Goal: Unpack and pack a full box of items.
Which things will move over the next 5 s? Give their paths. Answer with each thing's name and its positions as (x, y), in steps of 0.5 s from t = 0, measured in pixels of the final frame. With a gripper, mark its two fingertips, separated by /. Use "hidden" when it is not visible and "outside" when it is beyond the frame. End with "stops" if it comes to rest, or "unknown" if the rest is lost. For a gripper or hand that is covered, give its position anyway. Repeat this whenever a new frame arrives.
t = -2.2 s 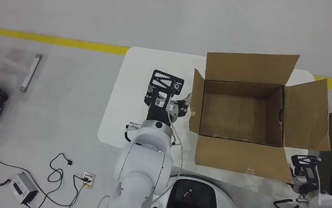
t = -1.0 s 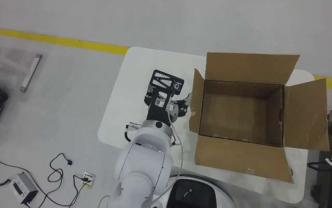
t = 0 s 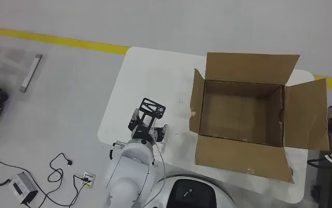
clear plastic water bottle: (147, 134) (147, 134) (147, 134) (147, 134) (147, 134) (147, 134) (147, 134) (147, 134) (147, 134) (144, 129) (141, 108)
robot's left gripper: (133, 111)/(168, 127) (128, 125)/(160, 140) (136, 126)/(165, 140) (133, 123)/(159, 139) (134, 122)/(160, 138) (132, 124)/(157, 137) (131, 130)/(156, 140) (133, 132)/(157, 142) (137, 133)/(153, 140) (136, 130)/(148, 134) (132, 109)/(147, 117)

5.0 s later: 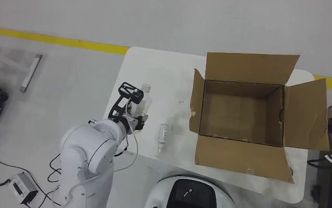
clear plastic water bottle: (141, 108) (150, 109) (157, 106) (195, 90) (226, 84) (233, 87) (247, 88) (249, 100) (244, 105) (236, 108) (229, 110)
robot's left gripper: (132, 109)/(147, 117) (141, 110)/(156, 121) (143, 108)/(158, 119) (177, 71)/(193, 89) (217, 84)/(231, 104) (218, 86)/(231, 105) (239, 87)/(252, 107) (240, 101)/(252, 118) (240, 102)/(252, 118) (230, 107)/(245, 118) (220, 115)/(235, 121)

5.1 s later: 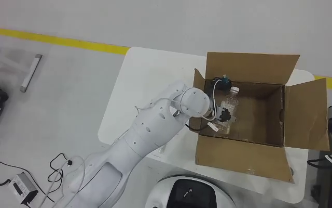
clear plastic water bottle: (228, 111) (229, 108) (226, 110) (223, 112) (221, 110) (217, 110) stops
robot's left gripper: (220, 115)/(235, 121) (223, 113)/(238, 119) (217, 115)/(232, 119) (217, 117)/(234, 122) (210, 108)/(242, 116) (216, 89)/(251, 111) (184, 87)/(218, 112) (155, 95)/(187, 112) (163, 100)/(192, 121) (142, 114)/(169, 134) (138, 131)/(166, 145)

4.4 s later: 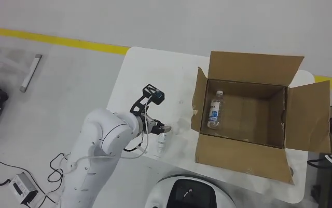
small white spray bottle: (163, 138) (163, 138) (163, 138) (163, 138) (163, 138) (163, 138) (163, 138) (163, 138) (163, 138) (162, 136) (159, 128)
robot's left gripper: (144, 110)/(172, 130) (139, 130)/(166, 146) (138, 131)/(166, 145) (143, 132)/(170, 144) (146, 132)/(173, 142) (149, 129)/(172, 138) (150, 130)/(174, 140) (152, 132)/(171, 140) (154, 134)/(168, 140) (158, 134)/(165, 137) (153, 128)/(160, 131)

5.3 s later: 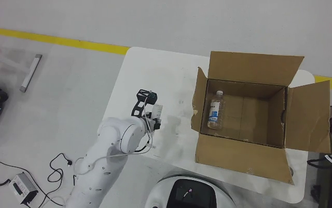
small white spray bottle: (155, 120) (163, 105) (171, 90) (203, 88) (236, 85) (262, 83) (262, 84) (260, 92) (250, 102) (247, 103) (246, 109)
robot's left gripper: (152, 118)/(160, 121) (164, 100)/(174, 105) (167, 90)/(177, 96) (174, 78)/(184, 83) (229, 69)/(239, 79) (256, 84)/(265, 93) (253, 83)/(263, 91) (254, 95)/(264, 102) (243, 104)/(252, 110) (242, 104)/(251, 109) (240, 113)/(250, 116)
robot's right gripper: (329, 106)/(329, 106) (331, 107)/(331, 107) outside outside outside outside outside outside outside outside outside

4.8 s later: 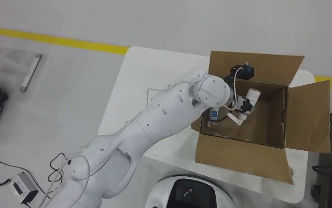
small white spray bottle: (249, 105) (241, 116) (239, 114) (234, 118) (230, 118) stops
robot's left gripper: (244, 107)/(254, 111) (236, 117)/(246, 119) (233, 113)/(247, 115) (228, 103)/(262, 111) (236, 81)/(268, 101) (219, 82)/(249, 112) (197, 80)/(230, 106) (197, 81)/(228, 107) (195, 78)/(227, 104) (187, 73)/(220, 100) (187, 73)/(220, 100)
robot's right gripper: outside outside outside outside outside outside outside (330, 150)/(330, 150) (325, 154)/(325, 154) (307, 171)/(307, 171) (302, 170)/(302, 170)

